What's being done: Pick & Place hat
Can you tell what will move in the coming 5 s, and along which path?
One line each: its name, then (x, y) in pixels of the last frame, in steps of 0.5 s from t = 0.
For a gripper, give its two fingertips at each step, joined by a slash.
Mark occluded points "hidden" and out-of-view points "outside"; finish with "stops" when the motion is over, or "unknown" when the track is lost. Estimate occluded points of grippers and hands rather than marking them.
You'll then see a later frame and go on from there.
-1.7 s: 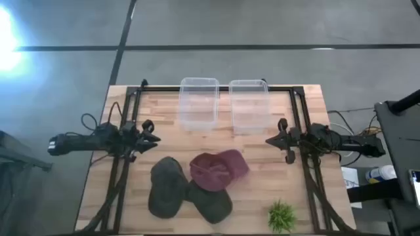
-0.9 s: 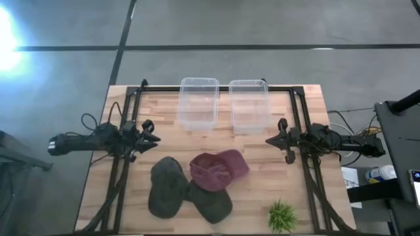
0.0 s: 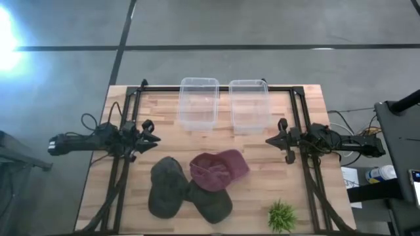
maroon cap: (218, 170) (218, 170) (218, 170) (218, 170) (218, 170) (218, 170) (217, 170) (216, 157) (223, 116) (232, 111) (240, 105)
robot's right gripper: (266, 142)/(266, 142) (270, 137)/(270, 137) (279, 118)/(279, 118) (265, 161)/(265, 161) (260, 171)/(258, 170) (253, 177)/(250, 170) (243, 181)/(240, 174) (232, 177)/(232, 176) (246, 115)/(246, 115) (250, 110)/(250, 110) (248, 121)/(252, 121)

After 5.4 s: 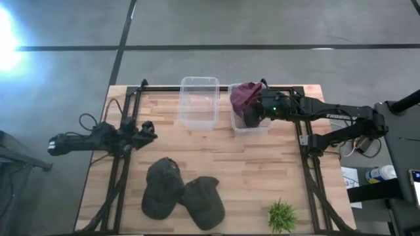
black cap: (203, 202) (203, 202) (203, 202) (201, 199) (198, 196) (195, 192) (198, 194) (209, 155) (211, 100) (205, 91) (200, 103)
black cap: (162, 188) (162, 188) (162, 188) (159, 187) (155, 186) (151, 184) stops
robot's left gripper: (156, 137)/(153, 140) (147, 114)/(143, 115) (168, 147)/(167, 149) (180, 182)/(178, 185) (197, 187)/(197, 191) (194, 191)/(193, 194) (198, 193)/(198, 196) (193, 177)/(192, 181) (172, 147)/(171, 151) (161, 156)/(162, 159) (154, 170)/(156, 172)
robot's right gripper: (241, 110)/(247, 106) (236, 147)/(240, 142) (234, 190)/(238, 185) (226, 214)/(231, 210) (217, 226)/(222, 224) (206, 203)/(210, 202) (202, 189)/(206, 188) (215, 168)/(215, 168) (222, 93)/(222, 93) (203, 91)/(204, 91) (191, 101)/(197, 93)

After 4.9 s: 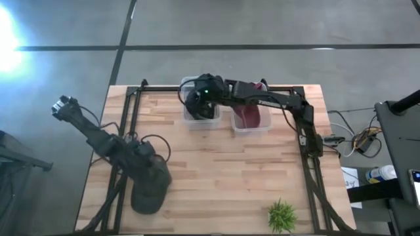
black cap: (150, 184) (150, 184) (180, 177) (182, 176) (182, 176) (183, 176) (185, 173) (185, 173) (186, 174) (185, 172) (190, 149)
robot's left gripper: (156, 167)/(157, 170) (153, 181)/(155, 183) (192, 169)/(194, 170) (168, 172)/(170, 174) (161, 179)/(165, 180) (170, 194)/(174, 195) (187, 199)/(190, 202) (175, 161)/(178, 166) (174, 171)/(176, 176) (178, 181)/(179, 186) (183, 160)/(186, 166)
robot's right gripper: (191, 96)/(197, 91) (214, 139)/(218, 128) (214, 176)/(219, 168) (207, 187)/(211, 180) (195, 189)/(198, 181) (196, 184)/(200, 178) (203, 166)/(208, 159) (203, 194)/(209, 191) (194, 194)/(201, 193) (191, 182)/(195, 181) (199, 161)/(199, 161)

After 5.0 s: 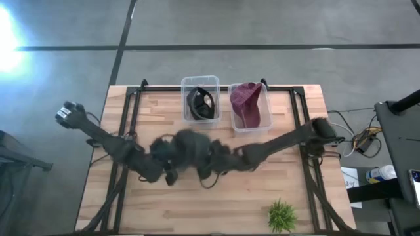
black cap: (190, 149) (215, 87) (201, 96) stops
robot's left gripper: (183, 160)/(186, 166) (168, 128)/(172, 133) (173, 139)/(177, 143) (173, 145)/(177, 148) (172, 142)/(177, 145) (183, 140)/(183, 146) (177, 136)/(175, 141) (168, 145)/(165, 150) (169, 144)/(167, 148) (168, 144)/(166, 149) (164, 139)/(162, 146)
robot's right gripper: (199, 161)/(199, 161) (223, 106)/(224, 106) (209, 104)/(209, 104) (202, 104)/(203, 103) (206, 103)/(211, 97) (221, 136)/(223, 131) (246, 140)/(247, 136) (254, 144)/(253, 140) (254, 150)/(254, 146) stops

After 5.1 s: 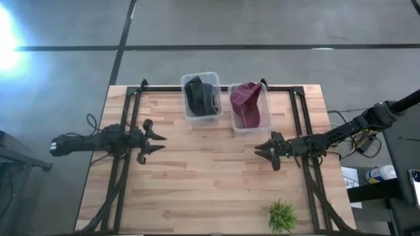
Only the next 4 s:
robot's right gripper: (254, 152)/(254, 149) (254, 152)/(254, 149) (254, 152)/(254, 149) (274, 152)/(271, 146) (269, 147)/(268, 142) (270, 151)/(268, 146) stops

